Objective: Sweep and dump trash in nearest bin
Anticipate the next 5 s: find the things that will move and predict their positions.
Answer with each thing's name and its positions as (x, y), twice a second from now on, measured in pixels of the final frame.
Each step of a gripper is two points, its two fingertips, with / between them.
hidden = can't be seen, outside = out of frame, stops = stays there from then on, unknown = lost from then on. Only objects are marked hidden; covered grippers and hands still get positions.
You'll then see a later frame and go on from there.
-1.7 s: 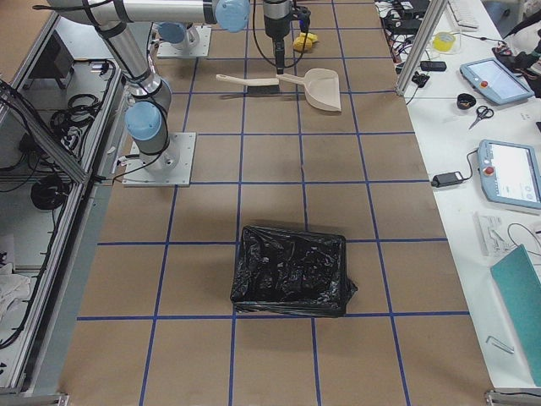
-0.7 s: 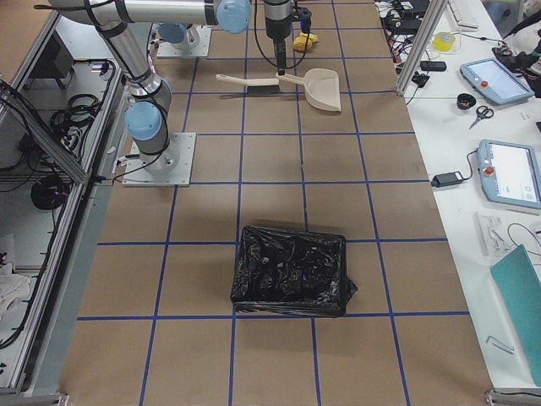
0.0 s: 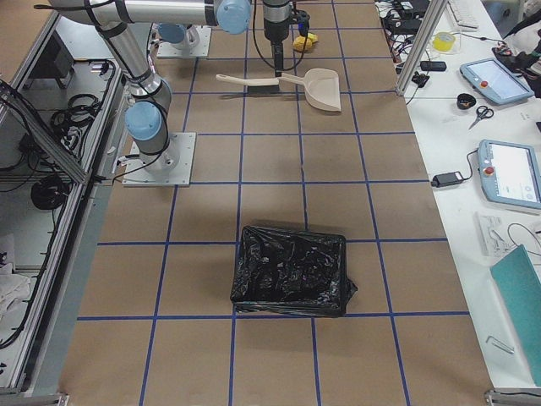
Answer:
robot's left gripper: outside outside outside outside outside (303, 2)/(302, 12) (302, 32)/(299, 43) (300, 56)/(296, 68) (295, 70)/(290, 81) (291, 74)/(286, 85) (288, 79)/(285, 85)
robot's right gripper: (276, 59)/(279, 76) (274, 61)/(276, 77) (271, 64)/(272, 80) (259, 68)/(261, 83) (255, 69)/(259, 83) (248, 71)/(252, 84) (243, 73)/(246, 85) (240, 76)/(243, 87) (235, 80)/(237, 91) (235, 82)/(236, 89) (234, 77)/(235, 85)

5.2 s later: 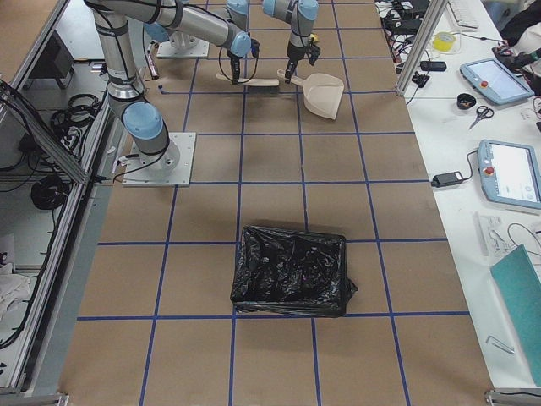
beige hand brush with black bristles: (253, 84) (254, 82) (257, 79) (264, 71) (272, 64) (279, 58) (285, 54) (291, 49) (293, 48) (295, 46) (298, 42)
beige dustpan: (320, 93) (339, 71) (348, 51) (335, 31) (322, 11) (314, 5) (309, 10) (304, 16) stops
robot's left gripper: (288, 80)/(286, 84) (300, 69)/(298, 73) (320, 39)/(318, 43) (322, 5)/(318, 8) outside outside outside outside outside stops
robot's right gripper: (234, 78)/(235, 85) (234, 81)/(235, 84) (236, 80)/(236, 83) (239, 70)/(240, 73) (250, 63)/(251, 67) (266, 54)/(266, 57) (273, 50)/(273, 53) (274, 46)/(274, 49) (275, 45)/(275, 48) (278, 43)/(277, 46) (279, 38)/(279, 41)

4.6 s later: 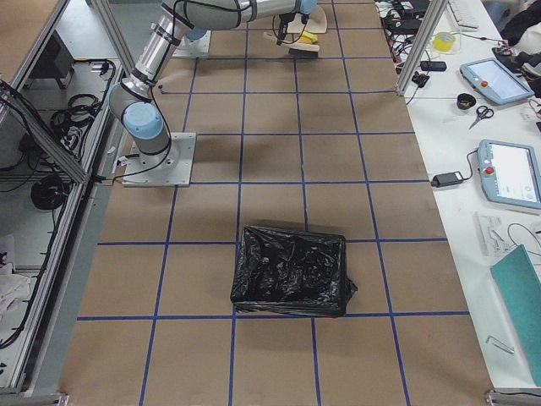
beige hand brush with black bristles: (296, 46) (298, 41) (301, 35) (303, 30) (302, 25) (299, 17) (298, 14) (300, 21) (303, 27) (292, 45) (279, 64)
beige dustpan: (305, 19) (305, 19) (305, 19) (305, 19) (305, 19) (305, 19) (306, 16) (309, 10) (312, 4) hidden hidden
yellow-orange lump of trash: (303, 41) (306, 35) (308, 29) (311, 25) (313, 25) (314, 24) (315, 20) (317, 12) (319, 5) hidden hidden
yellow sponge piece: (309, 36) (311, 30) (313, 24) (315, 19) (316, 17) (316, 16) (316, 16) hidden hidden hidden hidden
robot's left gripper: outside (304, 1)/(299, 0) outside outside outside outside (305, 0)/outside outside outside outside outside
robot's right gripper: (278, 43)/(278, 46) (280, 36)/(279, 40) (283, 34)/(283, 37) (283, 25)/(283, 29) (282, 22)/(281, 26) (277, 11)/(276, 15) (275, 2)/(275, 6) outside/(274, 4) (284, 20)/(284, 25) (277, 57)/(277, 60) (261, 77)/(261, 81)

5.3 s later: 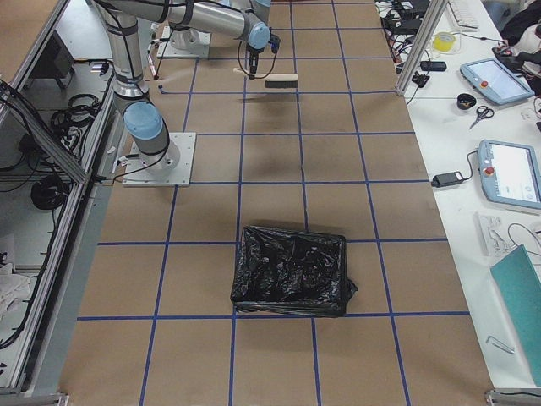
beige hand brush with black bristles: (270, 78) (266, 80) (261, 83) (259, 83) (257, 84) stops
beige dustpan: hidden hidden hidden hidden hidden hidden hidden hidden (345, 5) (351, 14) (344, 36)
robot's left gripper: outside outside outside outside outside outside outside outside outside (321, 9)/(319, 14) (311, 35)/(310, 40)
robot's right gripper: (252, 76)/(252, 80) (247, 79)/(247, 82) (242, 81)/(242, 84) (239, 79)/(240, 82) (238, 81)/(238, 84) (237, 83)/(237, 86) (239, 76)/(240, 86) (246, 66)/(247, 77) (253, 57)/(255, 69) (260, 61)/(263, 74) (277, 59)/(280, 72)

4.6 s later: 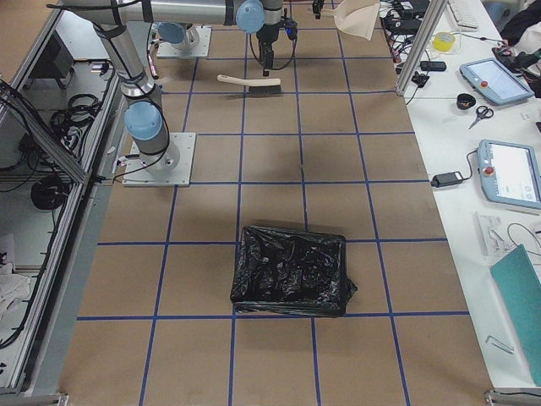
beige dustpan: (353, 17) (341, 43) (329, 69) (324, 76) (320, 84) stops
robot's left gripper: (319, 16)/(317, 21) (307, 42)/(306, 46) (295, 62)/(294, 66) (290, 72)/(289, 76) (288, 77)/(287, 81) (287, 79)/(287, 84) (287, 79)/(286, 85) (293, 65)/(292, 77) (306, 34)/(307, 45) outside/(310, 2) outside
robot's right gripper: (262, 62)/(266, 76) (283, 57)/(286, 70) (291, 52)/(295, 67) stops

